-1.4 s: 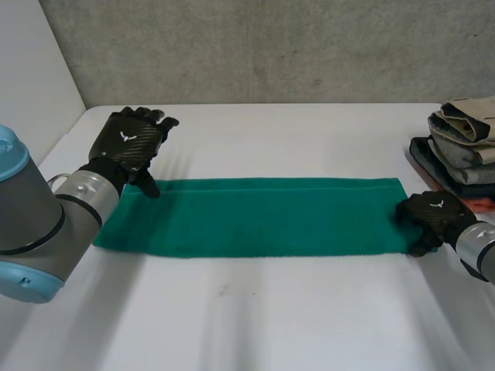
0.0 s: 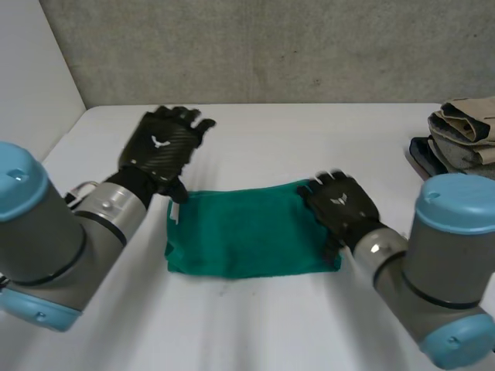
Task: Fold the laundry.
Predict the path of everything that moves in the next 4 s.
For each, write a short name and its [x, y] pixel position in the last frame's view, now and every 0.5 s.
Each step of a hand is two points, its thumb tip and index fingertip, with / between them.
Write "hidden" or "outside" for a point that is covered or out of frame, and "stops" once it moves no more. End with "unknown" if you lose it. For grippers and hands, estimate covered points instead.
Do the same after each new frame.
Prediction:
green towel: [254, 233] [262, 231] [271, 230] [279, 229] [240, 240] [240, 240] [239, 239] stops
left robot hand: [183, 199]/[213, 123] [177, 201]/[205, 123] [172, 202]/[197, 123] [167, 203]/[189, 123] [163, 202]/[185, 121] [222, 237]/[234, 160] [240, 216]/[271, 135] [259, 196]/[308, 111] [274, 179]/[338, 91]
right robot hand: [329, 260]/[299, 189] [341, 252]/[316, 195] [354, 244]/[332, 201] [367, 236]/[349, 207] [219, 294]/[179, 261] [277, 240]/[254, 172] [272, 251]/[244, 186] [267, 262]/[235, 200] [263, 271]/[227, 211]

